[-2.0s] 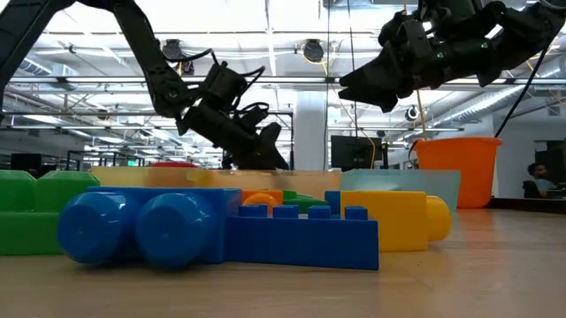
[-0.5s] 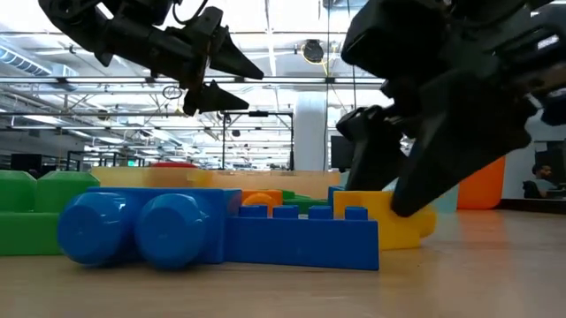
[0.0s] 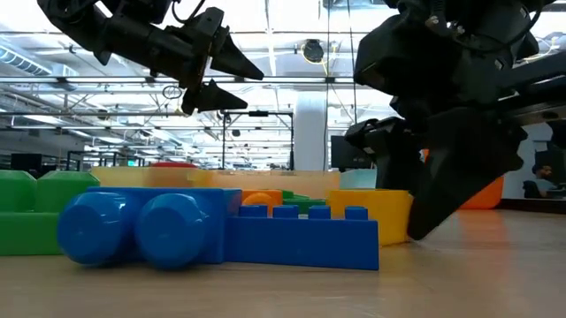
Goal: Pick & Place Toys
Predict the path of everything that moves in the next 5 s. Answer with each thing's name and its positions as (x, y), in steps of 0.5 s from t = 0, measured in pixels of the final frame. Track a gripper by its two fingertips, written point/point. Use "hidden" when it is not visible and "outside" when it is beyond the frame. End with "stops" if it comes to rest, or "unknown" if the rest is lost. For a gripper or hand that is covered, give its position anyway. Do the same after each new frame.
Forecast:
yellow toy block: (375, 217) (372, 210) (363, 124) (359, 114) (352, 106) (347, 91) (266, 96) hidden hidden hidden hidden
robot's left gripper: (249, 103)/(264, 75) (249, 104)/(264, 75) (276, 116)/(288, 80) (344, 102)/(355, 84) (346, 102)/(357, 79) (346, 83)/(350, 74) (265, 96)/(273, 96) (247, 176)/(255, 176) (247, 152)/(266, 152) (259, 107)/(277, 95) (262, 109)/(280, 98)
robot's right gripper: (399, 242)/(376, 237) (397, 229)/(379, 226) (381, 132)/(377, 134) (375, 142)/(373, 145) (365, 125)/(363, 128) (364, 119)/(361, 124) (393, 89)/(385, 99) (387, 119)/(382, 124) (371, 87)/(366, 97) (382, 157)/(360, 161) (400, 235)/(375, 229)

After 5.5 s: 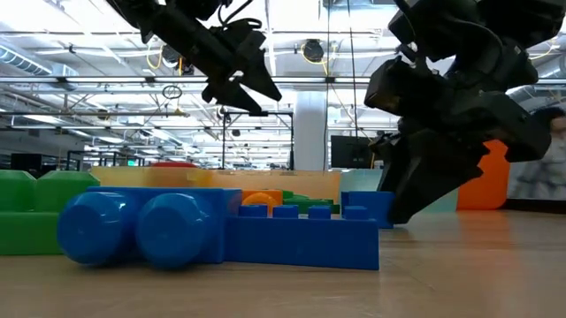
small blue toy block: (376, 209) (361, 152) (345, 95) (332, 58) (322, 50) (305, 85) (302, 142) hidden hidden hidden hidden
robot's left gripper: (263, 110)/(282, 98) (295, 76)/(302, 47) (336, 72)/(340, 50) (336, 71)/(344, 44) (337, 58)/(339, 48) (300, 82)/(306, 77) (299, 151)/(305, 147) (296, 153)/(311, 139) (260, 93)/(273, 68) (229, 80)/(237, 59) (214, 91)/(221, 67)
robot's right gripper: (385, 226)/(375, 224) (369, 112)/(365, 115) (354, 91)/(351, 94) (342, 75)/(341, 78) (342, 76)/(340, 80) (387, 62)/(379, 72) (382, 93)/(379, 98) (376, 96)/(374, 102) (376, 94)/(374, 101) (372, 82)/(368, 92) (327, 95)/(320, 107)

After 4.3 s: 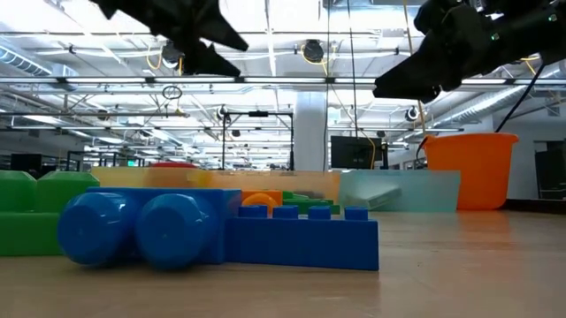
long green toy block: (314, 204) (315, 204) (320, 205) (332, 206) (336, 207) (335, 207) (334, 200) (341, 140) (342, 105) (338, 93) (332, 84)
robot's left gripper: (241, 74)/(248, 49) (216, 86)/(222, 63) (214, 96)/(223, 70) (214, 97)/(223, 70) (214, 96)/(224, 69) (215, 94)/(224, 67) (219, 94)/(229, 62) (247, 107)/(258, 70) (304, 110)/(317, 71) (336, 85)/(347, 43) (336, 83)/(339, 72)
robot's right gripper: (376, 91)/(374, 99) (354, 90)/(346, 103) (308, 180)/(305, 180) (359, 180)/(359, 180) (345, 153)/(335, 153) (350, 235)/(329, 228) (350, 228)/(340, 227) (366, 157)/(360, 153) (351, 110)/(351, 103) (348, 101)/(349, 94) (347, 99)/(348, 91)

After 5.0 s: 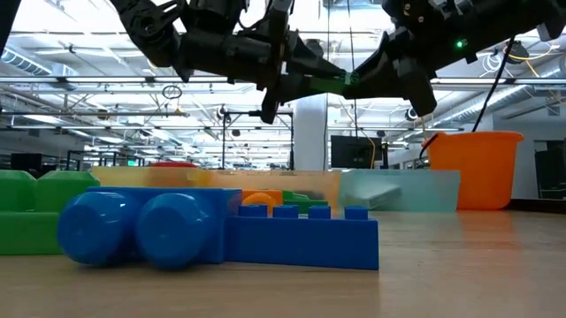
long green toy block: (334, 83) (300, 103) (265, 124) hidden hidden hidden hidden hidden hidden hidden hidden
small green toy block: (306, 209) (306, 209) (306, 209) (306, 209) (306, 209) (328, 211) (350, 212) (372, 214) (372, 214) (364, 213) (340, 166)
robot's left gripper: (336, 83)/(339, 71) (307, 76)/(311, 68) (265, 121)/(270, 119) (242, 163)/(252, 162) (242, 146)/(260, 142) (248, 85)/(260, 69) (239, 91)/(251, 75) (239, 90)/(252, 73) (240, 90)/(253, 72) (239, 90)/(252, 72) (260, 101)/(273, 81)
robot's right gripper: (347, 99)/(348, 91) (339, 88)/(341, 88) (362, 94)/(361, 96) (366, 111)/(367, 111) (362, 100)/(362, 106) (345, 96)/(342, 108) (287, 189)/(276, 195) (338, 163)/(330, 163) (381, 226)/(361, 219) (373, 233)/(358, 226) (358, 196)/(353, 194)

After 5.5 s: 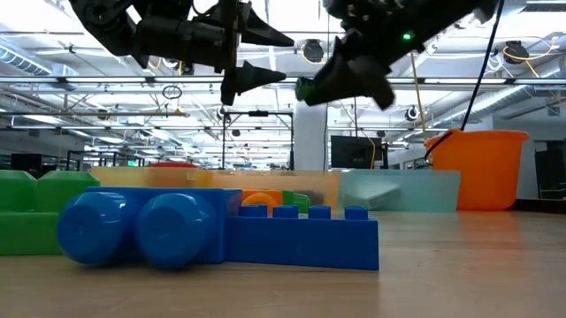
small green toy block: (309, 89) (298, 80) (287, 71) (277, 73) (287, 109) hidden hidden hidden hidden hidden hidden
robot's left gripper: (286, 74)/(293, 42) (285, 79)/(292, 48) (286, 73)/(289, 62) (278, 67)/(281, 58) (284, 107)/(289, 102) (303, 165)/(311, 161) (289, 136)/(307, 122) (249, 53)/(250, 24) (196, 58)/(185, 23) (201, 107)/(195, 70) (239, 162)/(231, 163)
robot's right gripper: (309, 104)/(310, 97) (288, 79)/(290, 74) (287, 80)/(290, 74) (323, 56)/(324, 59) (352, 90)/(353, 94) (351, 96)/(351, 102) (352, 99)/(352, 104) (353, 85)/(351, 92) (328, 43)/(322, 61) (313, 82)/(306, 93) (314, 85)/(307, 94)

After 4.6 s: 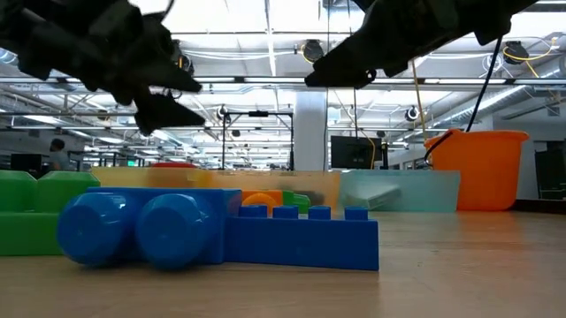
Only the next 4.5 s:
yellow toy block: hidden hidden hidden hidden hidden (226, 173) (279, 87) (279, 82) (284, 78) (294, 74)
robot's left gripper: (208, 120)/(202, 87) (244, 167)/(236, 173) (246, 182)/(252, 188) (205, 197)/(213, 200) (202, 209)/(206, 212) (224, 185)/(228, 181) (280, 95)/(280, 81) (278, 93)/(279, 76) (277, 94)/(278, 77) (276, 81)/(285, 41)
robot's right gripper: (313, 79)/(306, 90) (318, 94)/(310, 102) (322, 116)/(315, 120) (325, 121)/(318, 125) (325, 117)/(318, 122) (327, 128)/(317, 120) (302, 103)/(295, 85) (285, 104)/(282, 84) (283, 82)/(281, 73) (297, 71)/(296, 71)

